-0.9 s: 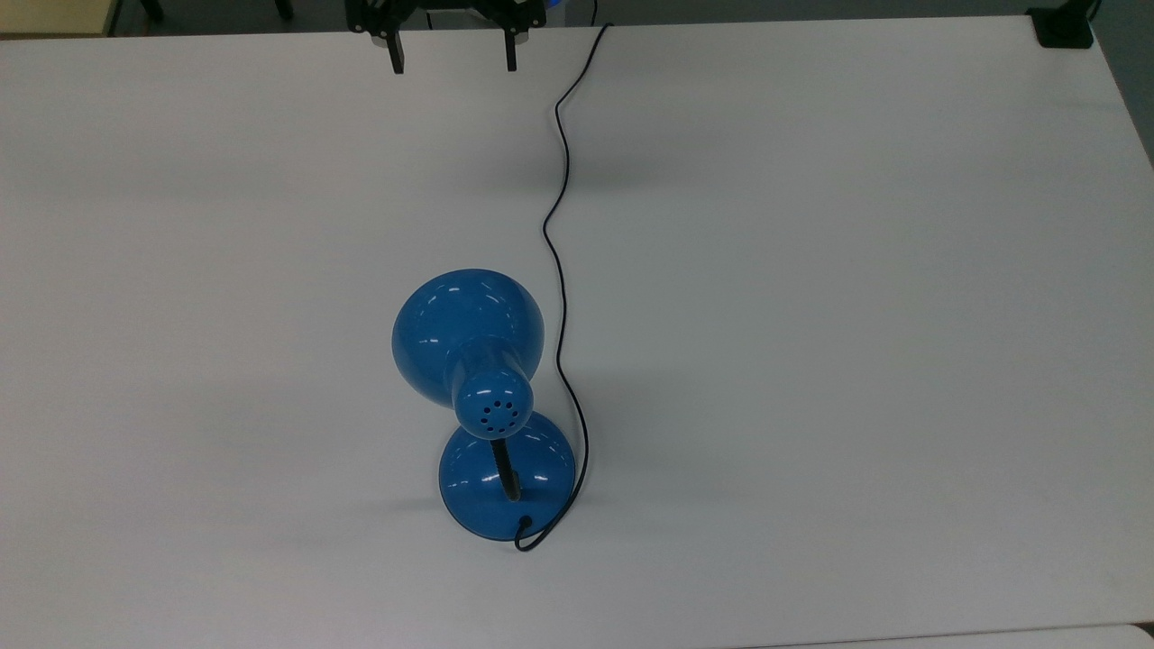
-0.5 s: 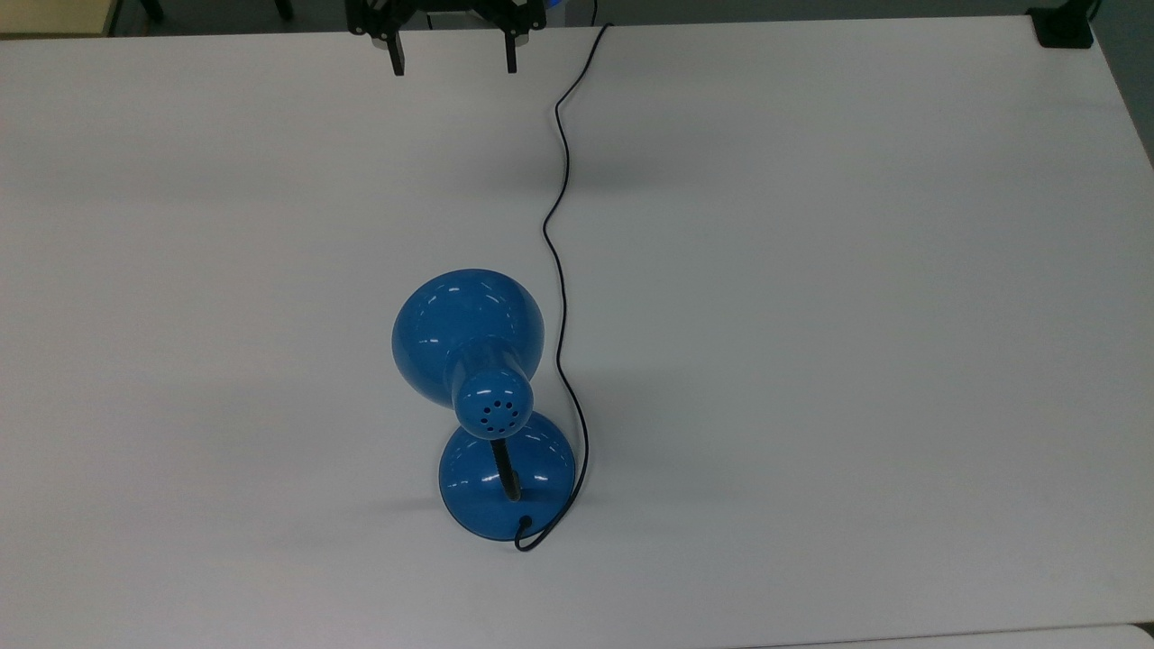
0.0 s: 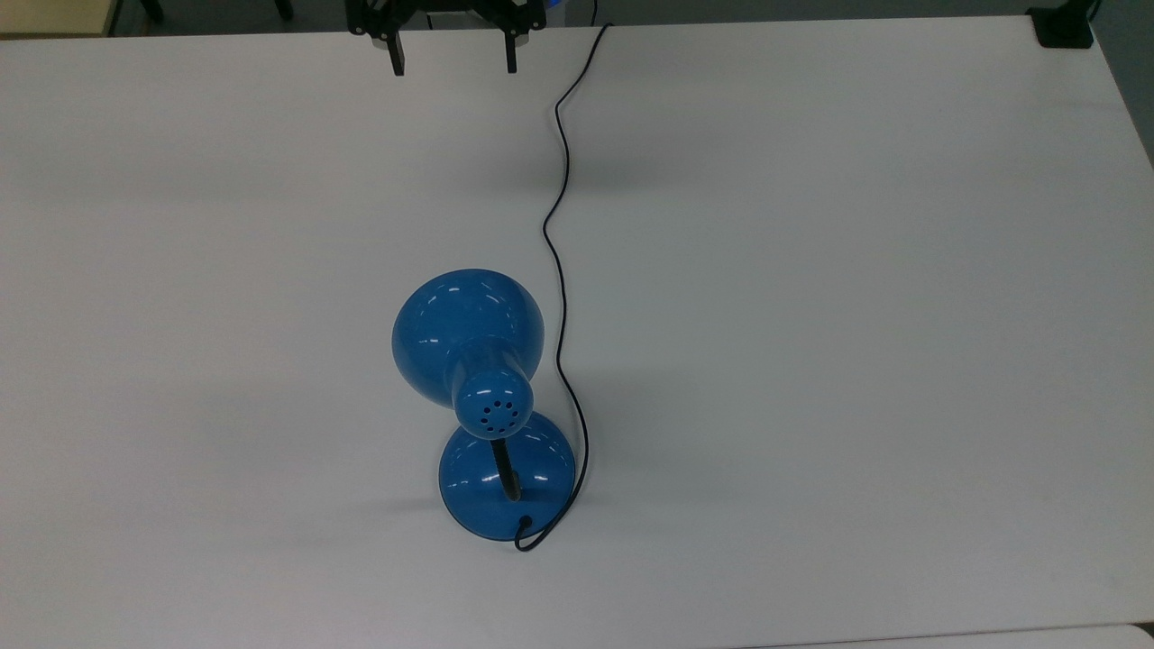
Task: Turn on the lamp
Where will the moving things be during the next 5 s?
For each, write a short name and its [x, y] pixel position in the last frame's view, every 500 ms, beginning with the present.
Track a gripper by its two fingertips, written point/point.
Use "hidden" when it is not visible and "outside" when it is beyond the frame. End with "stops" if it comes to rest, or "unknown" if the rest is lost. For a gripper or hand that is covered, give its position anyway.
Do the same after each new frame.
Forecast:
black robot gripper: [398, 72]/[512, 70] [379, 83]/[464, 72] [400, 105]/[409, 105] [392, 211]/[401, 211] [399, 308]/[408, 308] [442, 376]/[451, 376] [477, 396]/[486, 396] [493, 417]/[502, 417] [498, 432]/[507, 432] stops

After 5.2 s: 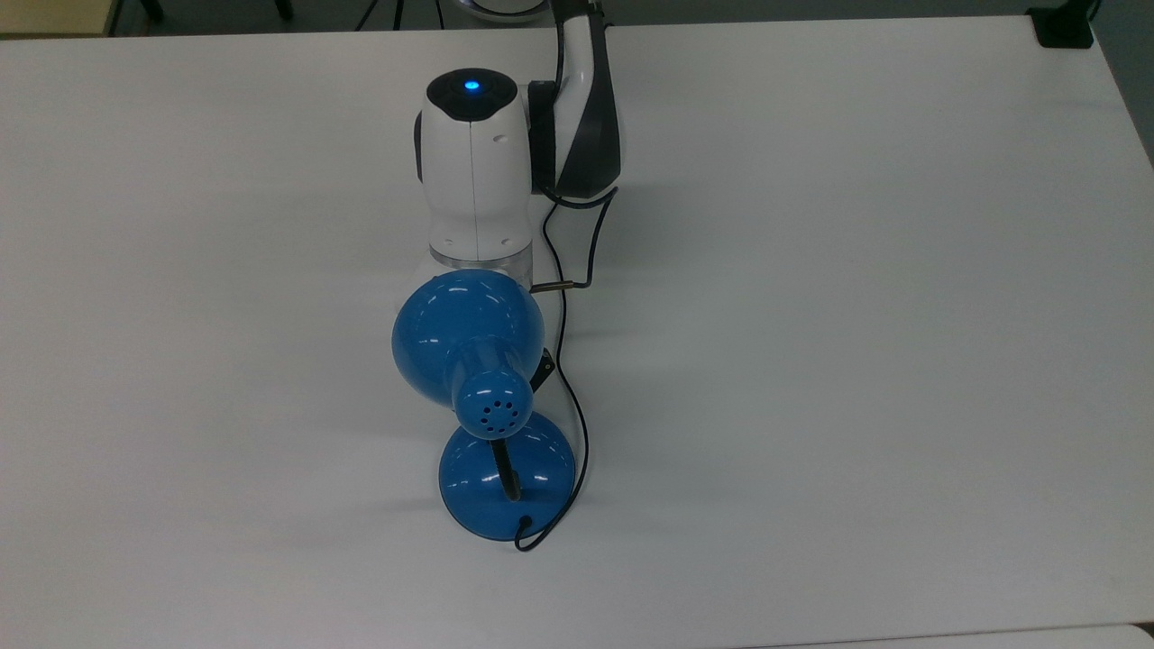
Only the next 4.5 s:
black robot gripper: [489, 436]/[498, 436] [485, 429]/[494, 429] [488, 429]/[497, 429] [494, 429]/[503, 429] [495, 435]/[504, 435] [495, 432]/[504, 432] [492, 406]/[503, 406] [475, 305]/[511, 301] [435, 178]/[527, 168] [398, 92]/[507, 92]

